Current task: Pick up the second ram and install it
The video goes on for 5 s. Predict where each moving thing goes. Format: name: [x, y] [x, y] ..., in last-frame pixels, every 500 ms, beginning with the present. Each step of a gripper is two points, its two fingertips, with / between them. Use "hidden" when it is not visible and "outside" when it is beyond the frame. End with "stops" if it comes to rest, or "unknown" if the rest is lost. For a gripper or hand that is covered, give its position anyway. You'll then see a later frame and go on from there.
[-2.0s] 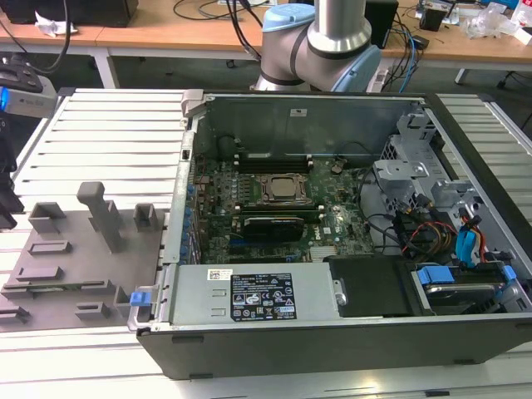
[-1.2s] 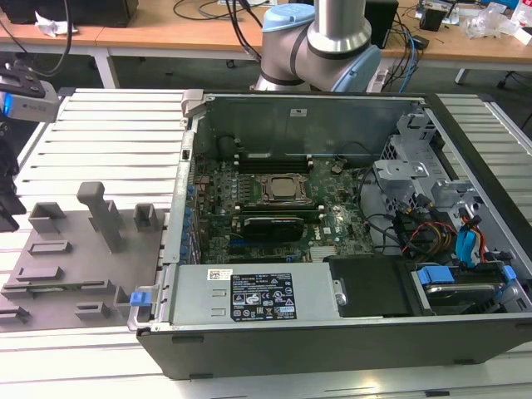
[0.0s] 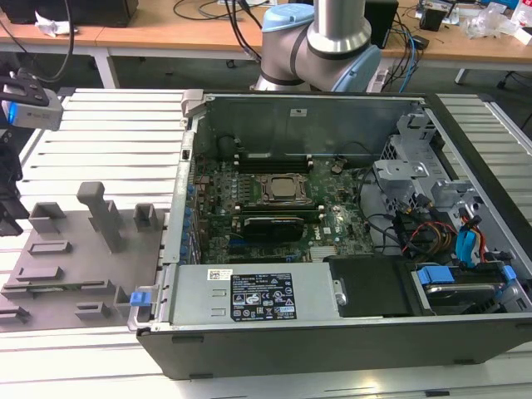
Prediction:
black robot gripper: [18, 234]/[26, 218] [19, 236]/[27, 219] [21, 238]/[28, 222] [23, 241]/[30, 225] [24, 245]/[31, 228] [22, 253]/[30, 236] [23, 257]/[31, 240] [26, 260]/[33, 242] [28, 262]/[36, 245] [30, 264]/[38, 248] [33, 268]/[40, 252]

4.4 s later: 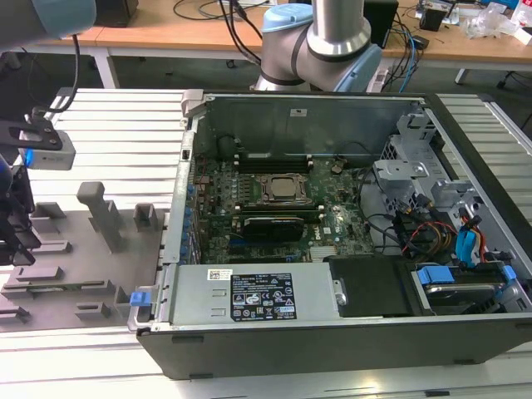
black robot gripper: [30, 263]/[37, 247] [33, 267]/[40, 251] [35, 271]/[42, 255] [37, 274]/[44, 258] [39, 277]/[45, 260] [40, 279]/[47, 262] [42, 281]/[49, 264] [44, 283]/[51, 267] [46, 286]/[54, 270] [49, 288]/[57, 273] [51, 291]/[58, 275]

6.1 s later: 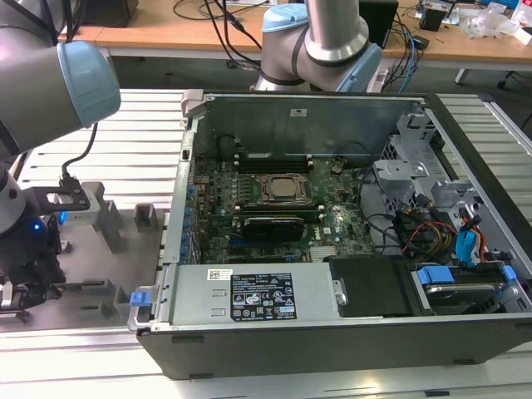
black robot gripper: [56, 298]/[61, 281] [57, 293]/[59, 285] [57, 291]/[58, 287] [57, 291]/[58, 287] [57, 291]/[58, 287] [57, 291]/[58, 287] [57, 291]/[58, 287] [56, 290]/[57, 286] [54, 288]/[55, 284] [52, 287]/[53, 282] [50, 285]/[52, 281]

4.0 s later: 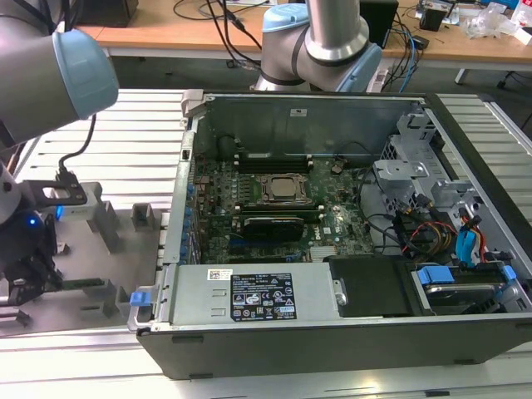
green RAM stick: [52, 286] [50, 284] [49, 281] [47, 279] [45, 276] [43, 274] [41, 272] [39, 270] [37, 268] [35, 265] [32, 260]
black robot gripper: [54, 288]/[55, 284] [52, 287]/[53, 282] [50, 285]/[52, 281] [49, 282]/[50, 278] [47, 279]/[49, 275] [46, 277]/[47, 272] [44, 274]/[45, 270] [42, 272]/[44, 268] [40, 270]/[42, 266] [38, 267]/[40, 263] [34, 263]/[36, 259]

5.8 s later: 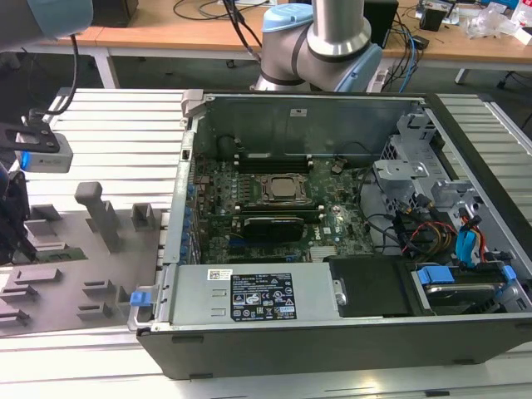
green RAM stick: [28, 256] [25, 252] [22, 249] [18, 244] [12, 235] [9, 230] [6, 225] [4, 220] [3, 215] [1, 209] [0, 204]
black robot gripper: [31, 259]/[32, 254] [28, 255]/[29, 251] [24, 251]/[26, 247] [20, 246]/[21, 242] [13, 238]/[15, 234] [10, 233]/[11, 229] [8, 230]/[9, 226] outside outside outside outside

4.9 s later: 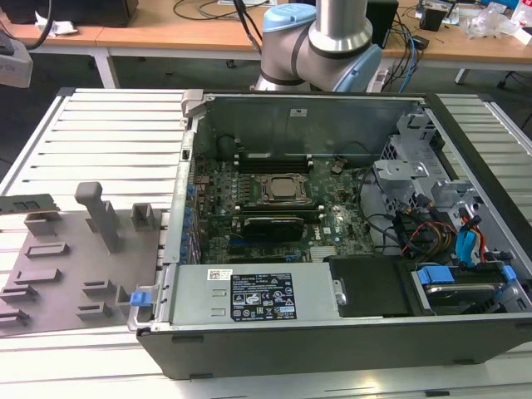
green RAM stick: [0, 205] [0, 198] [0, 191] [0, 185] [0, 178] [0, 173] [0, 166] [0, 156] [0, 155] [5, 155] [12, 155]

